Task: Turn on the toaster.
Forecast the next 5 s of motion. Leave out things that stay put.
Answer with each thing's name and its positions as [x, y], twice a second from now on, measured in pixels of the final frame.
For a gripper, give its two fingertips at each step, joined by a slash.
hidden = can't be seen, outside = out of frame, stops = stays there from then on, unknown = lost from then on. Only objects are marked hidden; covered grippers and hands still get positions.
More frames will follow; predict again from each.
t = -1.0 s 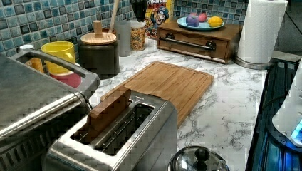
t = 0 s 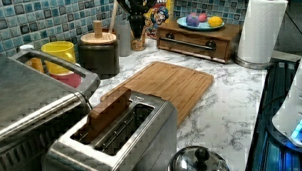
brown toast slice: [109, 116] [109, 116] [109, 116] [109, 116] [109, 116] [109, 116] [109, 116] [109, 116] [109, 123] [108, 130] [106, 133]
black robot gripper: [136, 38]/[139, 38] [143, 53]/[147, 52] [141, 59]/[143, 58] [142, 64]/[144, 63] [143, 70]/[145, 69] [155, 84]/[157, 82] [163, 101]/[165, 98] [160, 99]/[162, 97] [157, 106]/[160, 104] [154, 113]/[156, 112] [151, 117]/[154, 115]

